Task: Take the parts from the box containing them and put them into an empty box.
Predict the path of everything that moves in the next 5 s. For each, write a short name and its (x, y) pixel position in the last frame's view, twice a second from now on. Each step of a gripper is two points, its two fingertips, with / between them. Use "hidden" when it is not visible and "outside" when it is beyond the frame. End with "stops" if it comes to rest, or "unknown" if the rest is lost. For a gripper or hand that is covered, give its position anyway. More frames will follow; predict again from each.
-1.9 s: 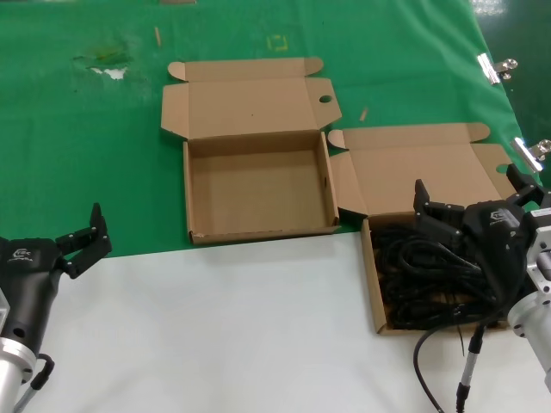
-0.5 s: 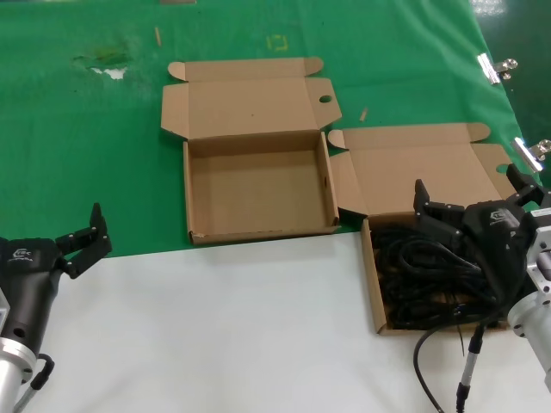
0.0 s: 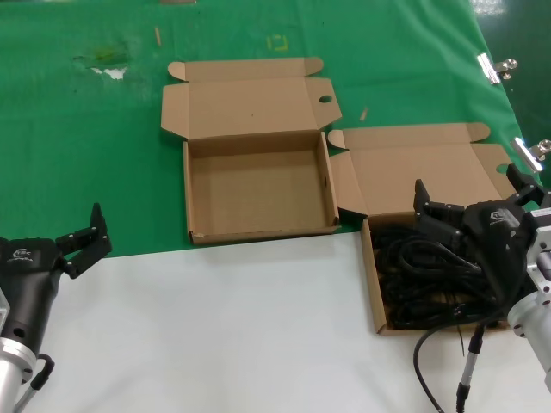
robot's left gripper: outside/(96, 205) outside/(96, 205) outside/(94, 204) (12, 198)/(83, 198) (35, 193)/(65, 192) (45, 191)/(56, 191) stops
robot's right gripper: (421, 184)/(509, 169) (421, 184)/(509, 169) (421, 184)/(509, 169) (421, 184)/(509, 169) (424, 182)/(514, 164) (416, 175)/(506, 139) (411, 204)/(483, 140) (444, 237)/(487, 155) (496, 292)/(523, 211) (507, 328)/(527, 244) (509, 325)/(529, 247)

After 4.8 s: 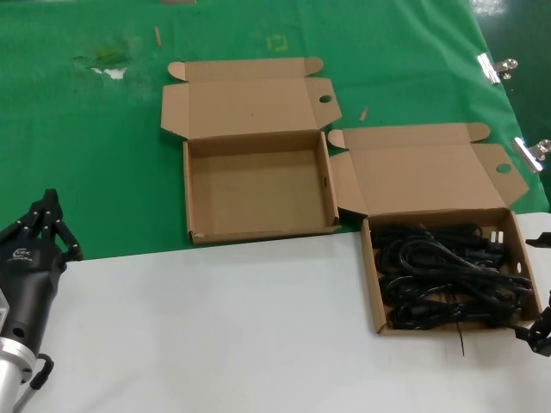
coiled black power cable: (459, 268) (459, 268) (456, 266) (453, 255) (405, 226) (332, 191) (270, 169) (266, 165) (270, 163) (274, 179) (275, 182)
robot's right gripper: (509, 325)/(529, 246) (506, 319)/(522, 253) (503, 302)/(511, 268) (502, 284)/(506, 269) (479, 221)/(483, 210) (382, 178)/(386, 167) (314, 196)/(317, 186) (306, 189)/(309, 180) (305, 186)/(308, 177) (304, 191)/(310, 174) (330, 182)/(351, 143)

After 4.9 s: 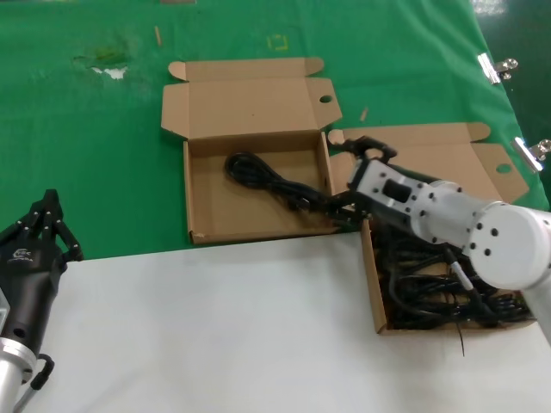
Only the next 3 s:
robot's left gripper: (48, 191)/(53, 191) (48, 191)/(53, 191) (48, 191)/(53, 191) (46, 191)/(55, 191) (37, 192)/(63, 192) (18, 196)/(79, 196) outside/(92, 203)
robot's right gripper: (319, 187)/(335, 153) (367, 176)/(405, 124) (386, 191)/(442, 123) (375, 188)/(437, 121) (366, 180)/(437, 119) (369, 171)/(449, 121) (385, 168)/(470, 132)

